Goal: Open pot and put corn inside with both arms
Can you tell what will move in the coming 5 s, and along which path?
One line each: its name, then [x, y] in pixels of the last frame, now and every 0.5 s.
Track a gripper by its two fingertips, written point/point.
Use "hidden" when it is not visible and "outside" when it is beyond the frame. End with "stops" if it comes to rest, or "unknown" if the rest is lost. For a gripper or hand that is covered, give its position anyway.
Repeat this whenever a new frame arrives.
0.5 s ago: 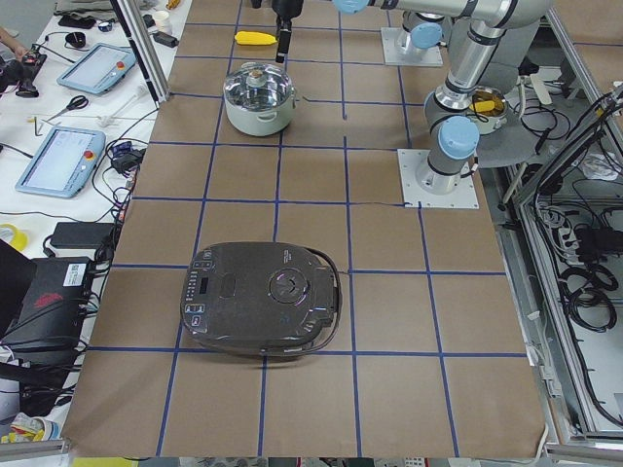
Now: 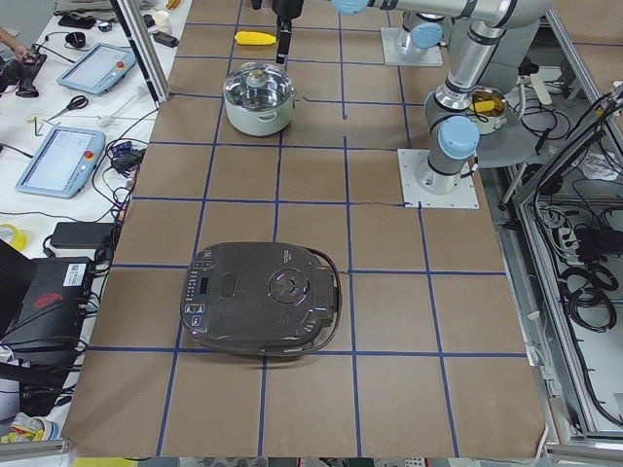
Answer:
glass pot lid: [258, 85] [258, 85] [258, 85] [258, 85] [258, 85] [258, 84] [255, 79] [252, 75] [250, 111] [248, 171] [261, 193]
yellow corn cob: [255, 38] [255, 38] [255, 38] [255, 38] [255, 38] [255, 38] [255, 38] [255, 38] [255, 37] [254, 35] [247, 22]
left gripper: outside outside outside outside outside outside outside [255, 44]/[255, 36] [255, 43]/[255, 35] [254, 41]/[254, 33] [247, 29]/[247, 21]
right gripper: [279, 63]/[285, 54] [274, 63]/[279, 53] [269, 62]/[272, 53] [264, 64]/[266, 55] [260, 74]/[261, 65] [257, 82]/[257, 73] [254, 77]/[254, 69] [252, 71]/[252, 64] [248, 108]/[249, 101] [244, 169]/[245, 161] [259, 190]/[259, 182]

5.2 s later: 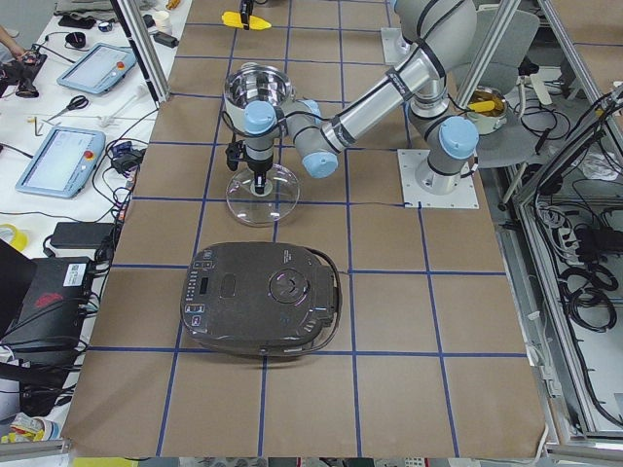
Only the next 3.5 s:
yellow corn cob: [246, 20] hidden hidden hidden hidden [261, 99] stops
left gripper: [246, 28]/[246, 20] [253, 50]/[253, 42] [260, 72]/[260, 63] [264, 88]/[264, 79] [262, 90]/[263, 78] [265, 84]/[266, 71] [276, 68]/[276, 55] [287, 51]/[287, 40]
right gripper: [260, 193]/[260, 185] [260, 183]/[260, 173] [260, 173]/[259, 162] [265, 156]/[264, 144] [282, 119]/[280, 107] [294, 91]/[293, 80] [296, 81]/[297, 70] [299, 70]/[301, 59]

